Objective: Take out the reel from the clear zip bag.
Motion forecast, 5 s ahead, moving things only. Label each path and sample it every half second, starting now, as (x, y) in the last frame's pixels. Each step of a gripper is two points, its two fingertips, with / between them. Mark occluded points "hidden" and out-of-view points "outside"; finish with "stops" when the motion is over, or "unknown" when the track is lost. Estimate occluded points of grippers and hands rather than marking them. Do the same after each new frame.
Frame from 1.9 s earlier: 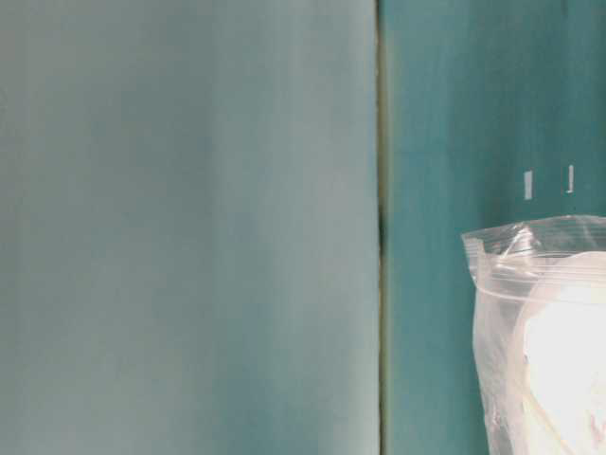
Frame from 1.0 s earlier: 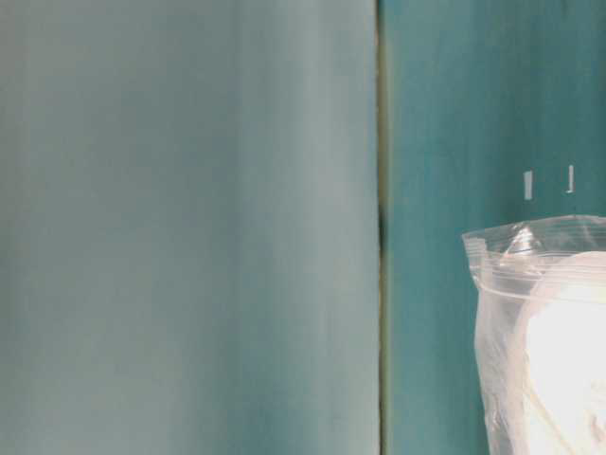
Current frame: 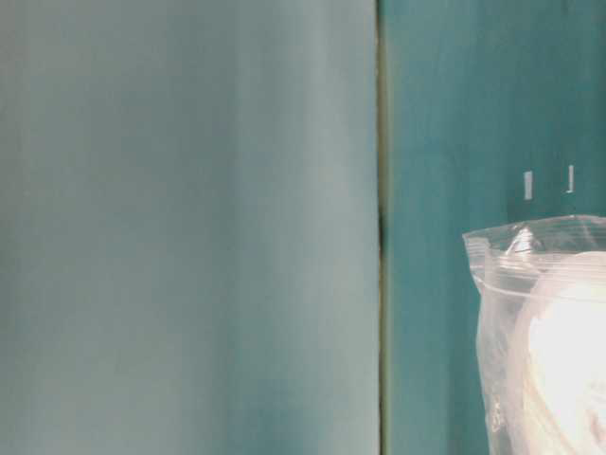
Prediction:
white component reel: (581, 389) (581, 389) (581, 389) (581, 387) (581, 379) (581, 377) (581, 375) (581, 370) stops
black robot gripper: outside outside outside outside outside outside (375, 58)/(435, 25) (478, 159)/(525, 110) (542, 223)/(578, 166) (549, 249)/(586, 196) (561, 272)/(593, 221)

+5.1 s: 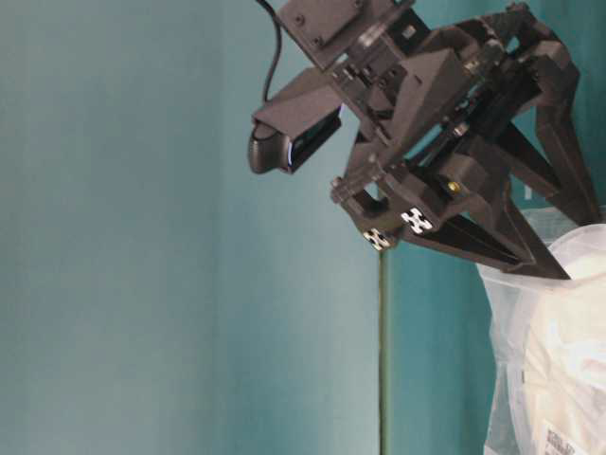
white component reel: (581, 368) (581, 374) (581, 376) (582, 378) (582, 347) (581, 270) (577, 190) (572, 114) (566, 45) (561, 30) (560, 22)
black robot gripper: (568, 279)/(597, 227) (566, 303)/(595, 246) (578, 262)/(596, 244) (579, 257)/(594, 244) (579, 219)/(591, 199) (573, 136)/(579, 107) (556, 59)/(561, 37) (546, 16)/(552, 0) outside outside outside

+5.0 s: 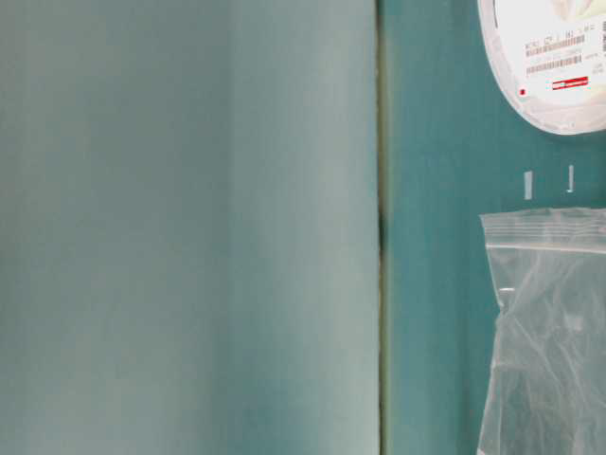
white component reel: (560, 22) (558, 30) (566, 34) stops
clear zip bag: (558, 349) (549, 342) (555, 342) (558, 326) (559, 320) stops

